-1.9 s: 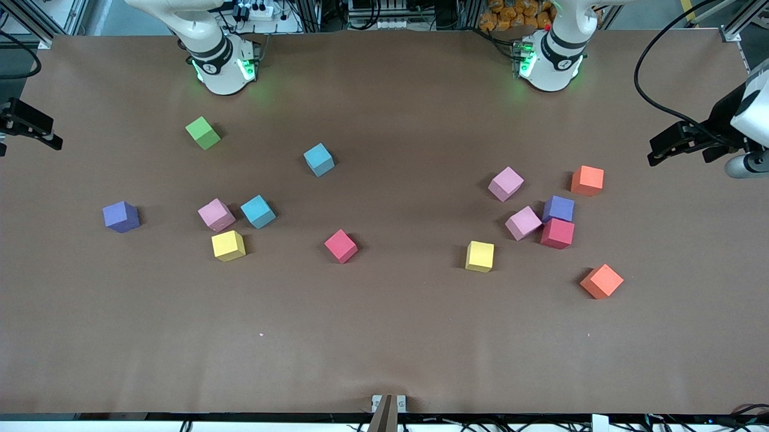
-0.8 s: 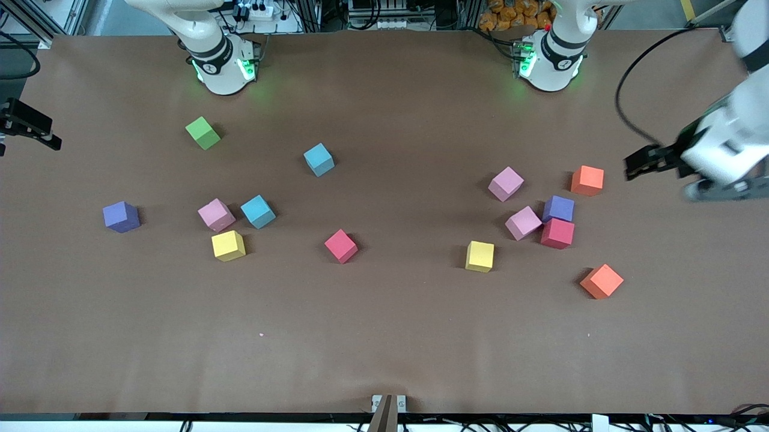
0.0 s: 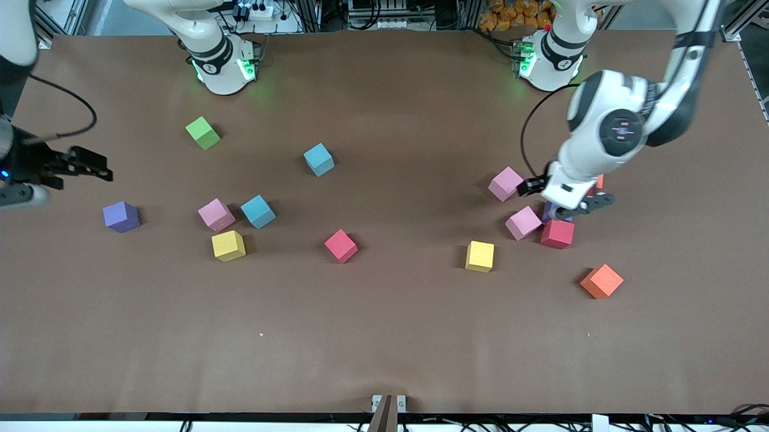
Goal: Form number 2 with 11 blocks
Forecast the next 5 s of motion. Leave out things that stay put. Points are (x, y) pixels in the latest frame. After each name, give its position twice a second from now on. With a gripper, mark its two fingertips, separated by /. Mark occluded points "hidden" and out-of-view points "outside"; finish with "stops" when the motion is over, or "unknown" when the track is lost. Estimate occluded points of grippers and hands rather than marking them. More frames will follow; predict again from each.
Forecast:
pink cube: (506, 184) (506, 184) (506, 184) (506, 184) (506, 184) (501, 184) (490, 186) (429, 165) hidden hidden hidden
robot's left gripper: (526, 194)/(559, 183) (508, 192)/(536, 177) (502, 196)/(524, 175) (497, 198)/(518, 177) (496, 195)/(517, 174) (495, 195)/(515, 174) (487, 191)/(503, 180) (421, 166)/(440, 161) (382, 136)/(402, 135) (382, 132)/(401, 134) (390, 129)/(409, 129)
robot's right gripper: (65, 184)/(111, 177) (108, 217)/(150, 208) (146, 242)/(184, 232) (201, 256)/(235, 244) (206, 256)/(238, 244) (209, 253)/(240, 242) (206, 252)/(237, 242) (212, 253)/(240, 243) (221, 251)/(241, 244) (214, 238)/(234, 231) (215, 238)/(235, 231)

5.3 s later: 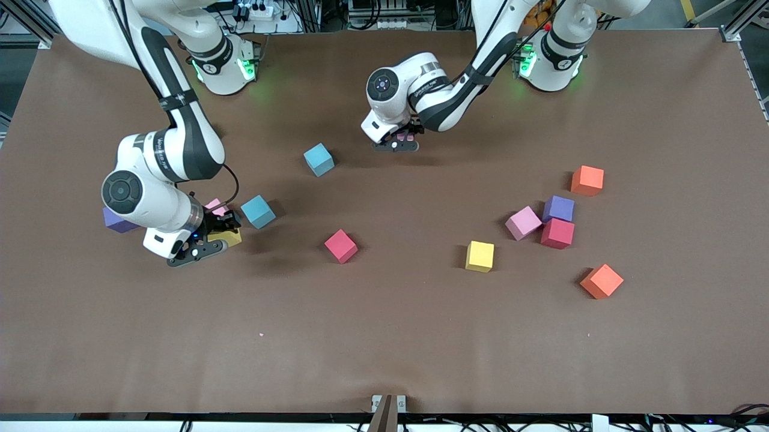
yellow cube: (225, 235) (225, 237) (225, 239) (232, 239) (277, 220) (322, 190) (349, 160) (362, 138) (368, 134) stops
yellow cube: (479, 256) (479, 256) (479, 256) (479, 256) (479, 256) (479, 256) (479, 256) (479, 256) (480, 253) (483, 247) (486, 241)
robot's left gripper: (393, 133)/(412, 133) (390, 137)/(409, 136) (382, 136)/(408, 135) (383, 137)/(416, 130) (435, 184)/(471, 182) (470, 225)/(508, 230) (462, 247)/(498, 252) (465, 255)/(498, 259) (469, 256)/(501, 258) (466, 255)/(495, 256) (472, 251)/(492, 250)
robot's right gripper: (215, 238)/(235, 231) (215, 239)/(235, 232) (214, 243)/(235, 236) (221, 242)/(241, 235) (271, 228)/(291, 221) (313, 198)/(332, 189) (348, 164)/(362, 151) (358, 143)/(366, 127) (364, 143)/(368, 126) (368, 138)/(370, 122) (372, 141)/(374, 125)

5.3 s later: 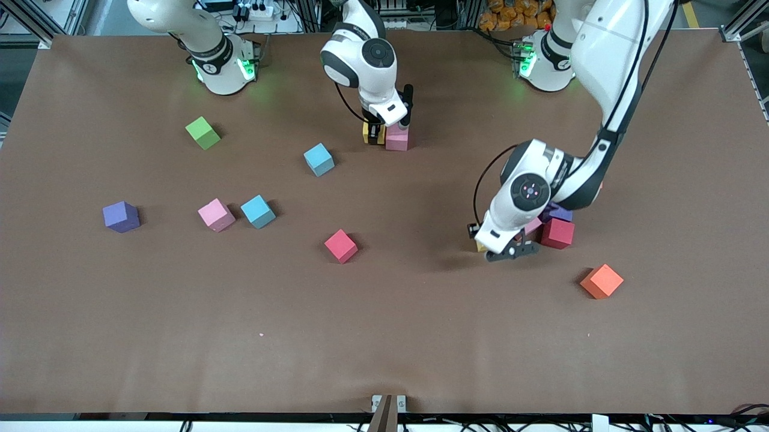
yellow cube: (488, 238) (478, 200) (459, 179) (452, 171) (450, 162) (444, 153) (438, 146) (433, 142) (430, 142) (426, 143) (423, 141)
robot's left gripper: (478, 235)/(497, 231) (471, 200)/(487, 189) (453, 183)/(462, 167) (448, 178)/(453, 161) (445, 169)/(447, 153) (440, 160)/(440, 143) (436, 154)/(436, 138) (431, 150)/(430, 134) (432, 153)/(431, 137) (425, 152)/(424, 137) (420, 148)/(420, 133)
robot's right gripper: (373, 141)/(375, 125) (374, 141)/(376, 126) (374, 142)/(376, 126) (375, 144)/(378, 128) (376, 148)/(380, 123) (374, 142)/(379, 116) (337, 175)/(352, 148) (283, 218)/(308, 193) (268, 223)/(300, 206) (284, 227)/(316, 211) (287, 229)/(319, 213)

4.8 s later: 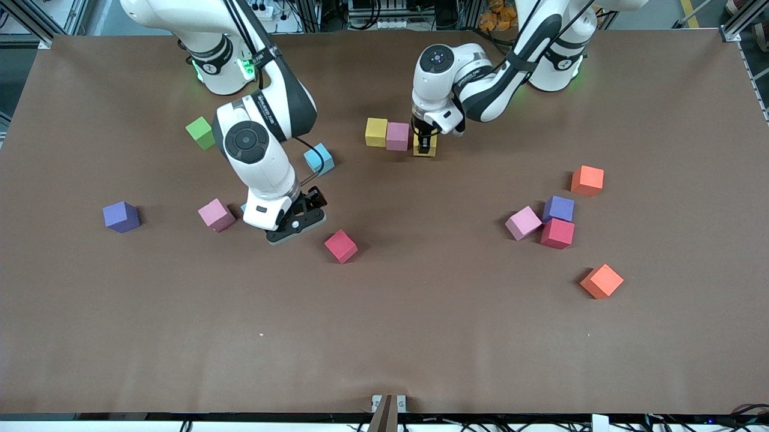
robot's left gripper: (421, 151)/(421, 135) (418, 147)/(418, 132) (417, 147)/(417, 132) (416, 151)/(416, 126) (405, 149)/(406, 123) (409, 145)/(417, 121) (422, 171)/(440, 149) (439, 180)/(465, 163) (475, 184)/(509, 187) (500, 182)/(525, 204) (513, 198)/(532, 224)
robot's right gripper: (283, 230)/(316, 215) (290, 224)/(322, 208) (289, 222)/(322, 206) (289, 222)/(322, 206) (289, 221)/(321, 205) (289, 221)/(322, 205) (292, 213)/(326, 195) (300, 198)/(334, 178) stops

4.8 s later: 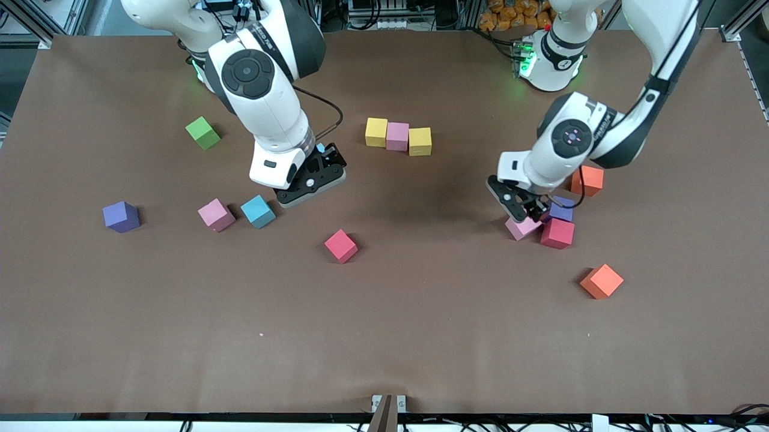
pink cube: (523, 223) (523, 223) (523, 223) (520, 222) (517, 219) (507, 212) (475, 189) hidden (429, 168) stops
robot's left gripper: (505, 190)/(526, 216) (509, 202)/(528, 229) (515, 206)/(534, 232) (513, 205)/(532, 231) (511, 209)/(528, 228) (501, 206)/(516, 215) (461, 186)/(479, 186) (439, 171)/(457, 170) (419, 166)/(436, 166) stops
robot's right gripper: (299, 197)/(335, 179) (298, 198)/(335, 181) (298, 194)/(335, 176) (296, 196)/(332, 177) (267, 195)/(306, 184) (240, 197)/(278, 191) (244, 207)/(278, 196) (248, 214)/(277, 197) (244, 218)/(271, 200) (242, 220)/(268, 203) (241, 224)/(268, 207)

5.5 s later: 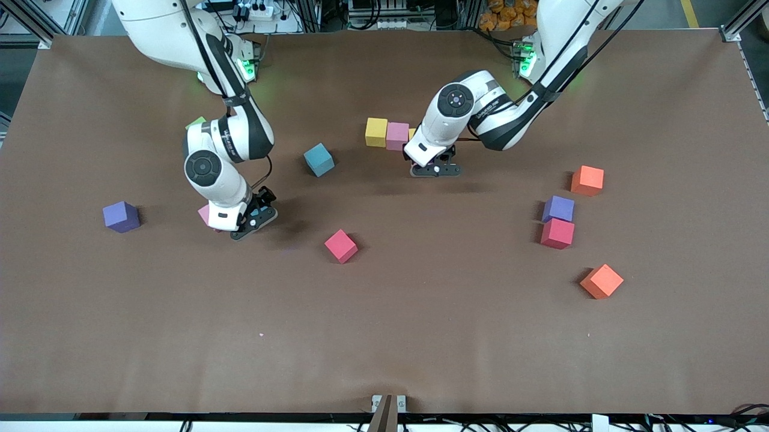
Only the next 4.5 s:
teal cube: (257, 211) (257, 211) (258, 213) (266, 214) (280, 212) (301, 202) (334, 186) hidden hidden hidden
robot's left gripper: (413, 162)/(430, 162) (412, 162)/(429, 161) (410, 159)/(427, 159) (409, 157)/(426, 158) (405, 160)/(432, 160) (413, 152)/(446, 152) (457, 164)/(494, 164) (532, 191)/(569, 202) (549, 213)/(583, 226) (550, 219)/(583, 232)
robot's right gripper: (241, 224)/(267, 207) (245, 223)/(266, 210) (252, 224)/(268, 213) (265, 222)/(282, 211) (278, 219)/(296, 210) (300, 205)/(319, 200) (343, 181)/(363, 179) (386, 187)/(405, 187) (404, 192)/(423, 192) (408, 185)/(426, 185)

